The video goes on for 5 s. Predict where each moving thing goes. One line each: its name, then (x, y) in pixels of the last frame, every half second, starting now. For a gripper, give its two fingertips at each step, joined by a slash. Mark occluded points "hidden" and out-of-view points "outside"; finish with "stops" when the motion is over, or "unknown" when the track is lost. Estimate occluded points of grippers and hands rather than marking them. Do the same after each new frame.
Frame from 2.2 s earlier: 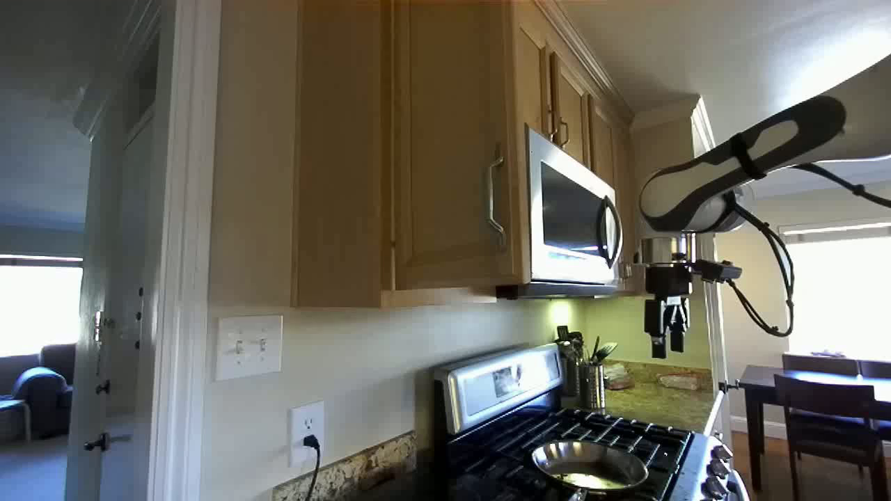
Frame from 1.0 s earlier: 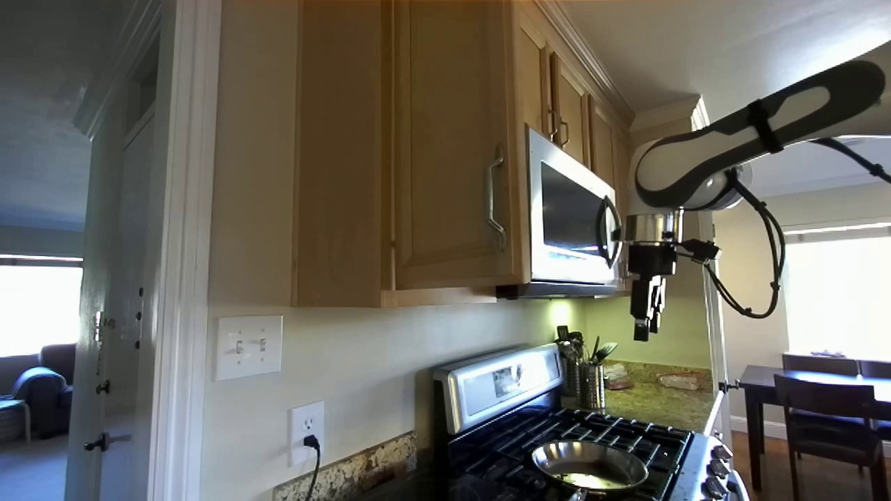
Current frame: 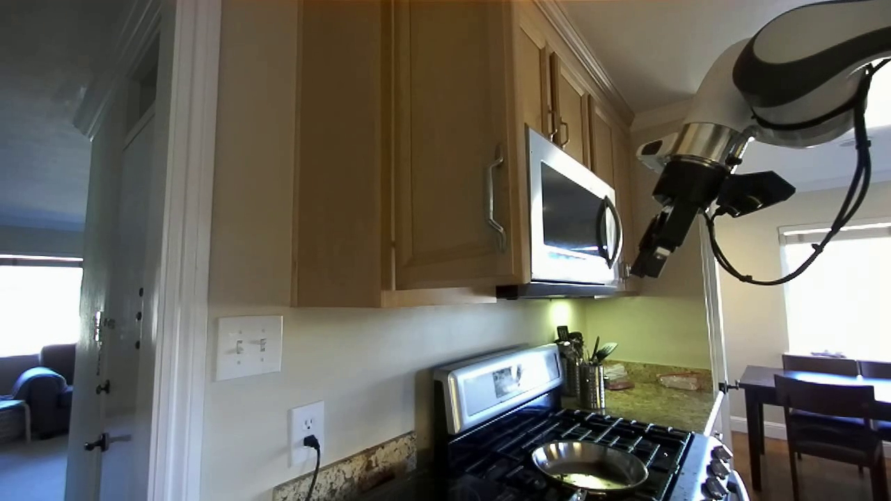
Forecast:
gripper: (636, 275)/(647, 276) (634, 276)/(646, 276) (604, 265)/(622, 261) (585, 254)/(607, 246) (563, 240)/(581, 223) (558, 182)/(569, 154) (548, 163)/(552, 135) (530, 180)/(528, 159) (539, 205)/(534, 191) (541, 225)/(545, 204) (527, 191)/(538, 160)

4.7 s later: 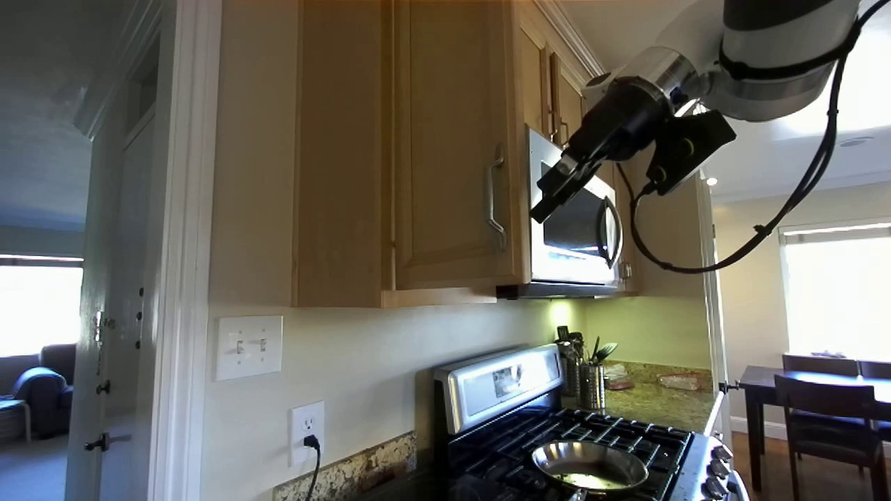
wooden cabinet door: (455, 139) (455, 139) (455, 139) (455, 139) (461, 139) (474, 140) stops
gripper: (533, 219)/(541, 194) (526, 166)/(537, 131) (516, 166)/(523, 137) (485, 188)/(483, 170) (500, 179)/(498, 167) (526, 181)/(526, 172) (566, 203)/(557, 205) (583, 229)/(576, 238) (593, 232)/(603, 235) (551, 213)/(550, 213) (525, 228)/(524, 228)

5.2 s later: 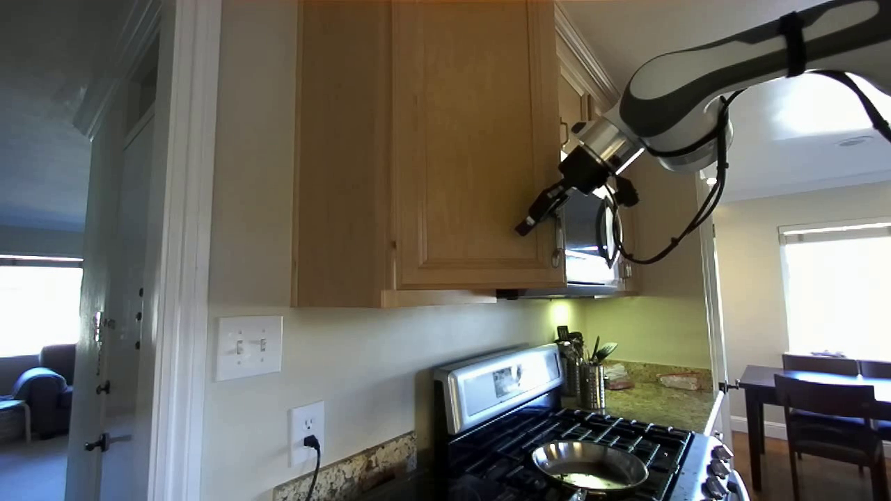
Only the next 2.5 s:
wooden cabinet door: (476, 142) (467, 143) (455, 143) (451, 143) stops
gripper: (521, 233)/(520, 234) (506, 238)/(505, 238) (489, 234)/(488, 233) (489, 235)/(488, 235) (518, 250)/(510, 246) (573, 270)/(567, 258)

